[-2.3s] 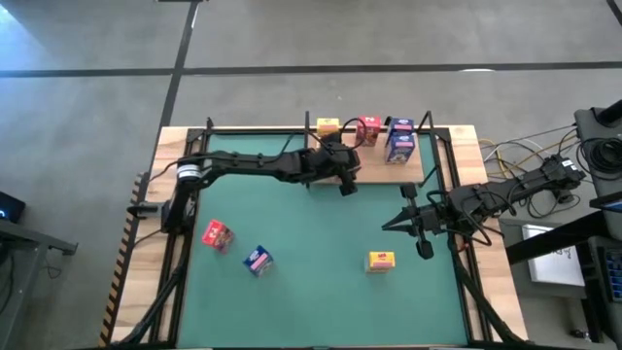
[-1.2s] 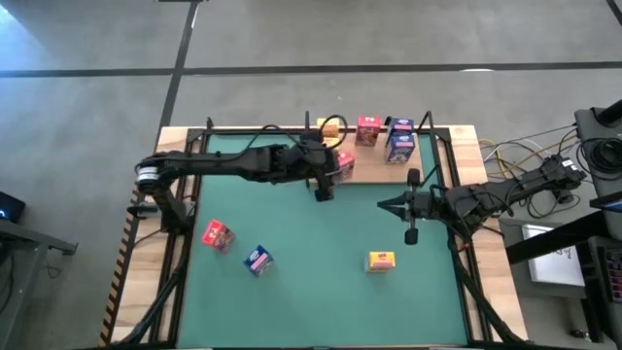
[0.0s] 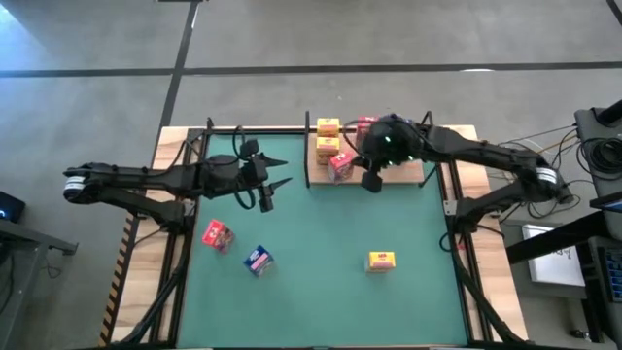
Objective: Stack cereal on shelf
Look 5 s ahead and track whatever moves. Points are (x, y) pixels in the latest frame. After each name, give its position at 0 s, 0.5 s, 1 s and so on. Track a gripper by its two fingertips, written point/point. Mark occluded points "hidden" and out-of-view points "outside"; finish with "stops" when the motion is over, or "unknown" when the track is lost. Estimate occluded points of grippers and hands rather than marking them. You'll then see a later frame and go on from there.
red cereal box: (341, 167) (341, 167) (341, 167) (341, 167) (342, 168) (344, 169) (350, 164) (359, 152) stops
robot's right gripper: (351, 163)/(351, 163) (342, 147)/(342, 147) (345, 162)/(346, 150) (344, 167)/(343, 148) (346, 171)/(344, 153) (347, 168)/(346, 157) (355, 159)/(356, 148) (367, 145)/(370, 136) stops

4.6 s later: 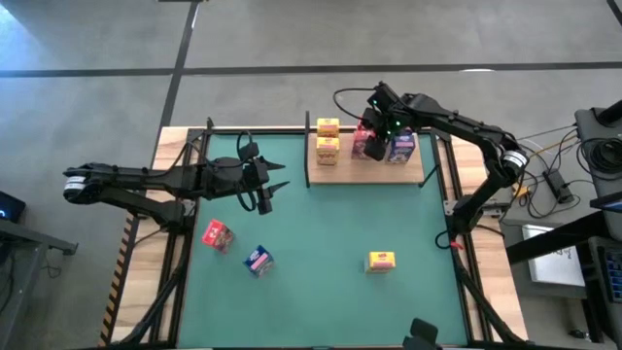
robot's right gripper: (366, 143)/(370, 134) (366, 147)/(369, 137) (365, 148)/(370, 136) (367, 146)/(373, 132) (372, 124)/(378, 117) (381, 119)/(381, 119) stops

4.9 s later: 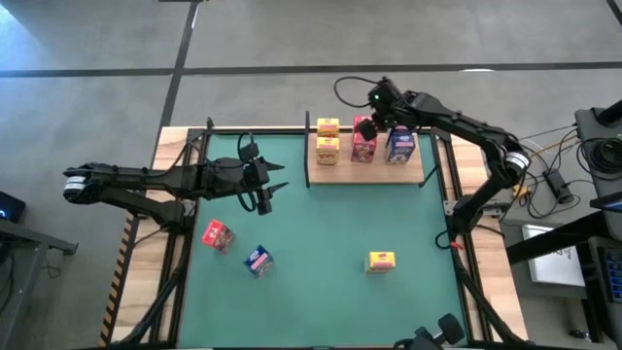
robot's right gripper: (376, 118)/(376, 118) (370, 130)/(370, 130) (370, 156)/(370, 156) (374, 148)/(374, 148) (375, 146)/(375, 146) (366, 152)/(366, 152) (358, 148)/(358, 148) (357, 149)/(357, 149) (353, 170)/(353, 170) (354, 220)/(354, 220) (367, 253)/(367, 244)

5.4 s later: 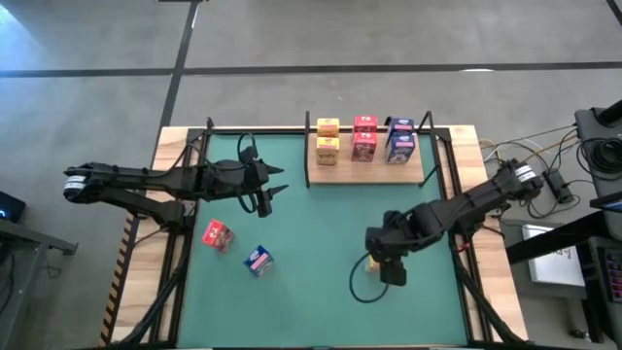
yellow cereal box: (380, 262) (380, 262) (380, 262) (380, 262) (379, 263) (378, 264) (377, 264) (366, 236) (352, 200) (346, 172) (352, 168)
robot's right gripper: (382, 266)/(382, 248) (384, 268)/(386, 250) (384, 268)/(385, 251) (382, 269)/(383, 255) (381, 268)/(382, 256) (381, 268)/(382, 256) (380, 267)/(381, 258) (376, 262)/(376, 254) (354, 215)/(355, 207) (351, 181)/(352, 174) (353, 174)/(354, 165)

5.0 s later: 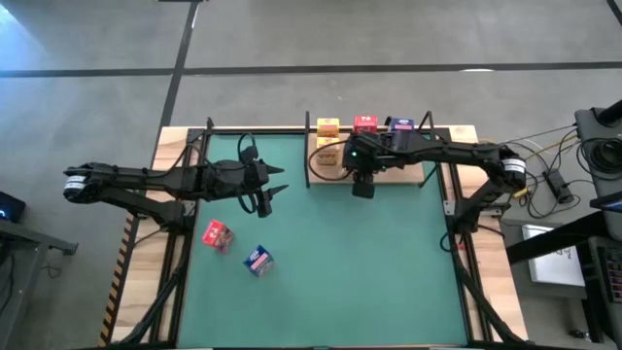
yellow cereal box: (352, 168) (353, 168) (353, 168) (352, 167) (350, 166) (347, 165) (338, 164) (330, 165) stops
robot's right gripper: (353, 174)/(354, 165) (353, 174)/(354, 161) (353, 169)/(355, 155) (360, 163)/(364, 151) (373, 165)/(373, 165) (359, 165)/(359, 164) (351, 163)/(352, 163) (341, 161)/(341, 161) (338, 163)/(338, 163) (339, 172)/(339, 172) (330, 172)/(330, 171)

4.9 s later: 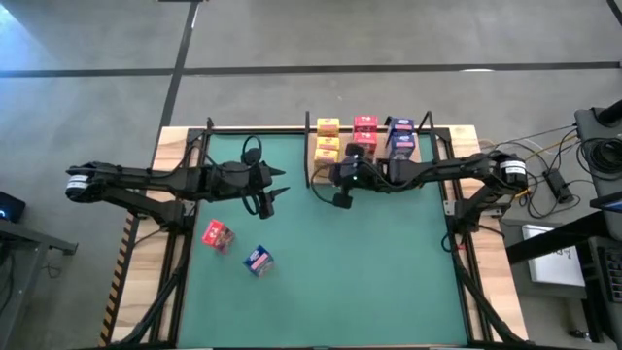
robot's left gripper: (285, 174)/(289, 187) (285, 174)/(289, 187) (286, 173)/(289, 186) (286, 173)/(289, 186) (286, 173)/(289, 186) (286, 173)/(289, 186) (286, 173)/(289, 186) (282, 177)/(286, 189) (276, 208)/(277, 222) (267, 228)/(268, 242) (254, 239)/(260, 259)
robot's right gripper: (329, 172)/(329, 172) (333, 168)/(333, 167) (322, 163)/(322, 163) (318, 151)/(318, 151) (322, 156)/(322, 155) (323, 157)/(323, 156) (326, 152)/(326, 152) (330, 191)/(330, 191) (338, 236)/(337, 235) (350, 250)/(350, 250) (356, 246)/(356, 245)

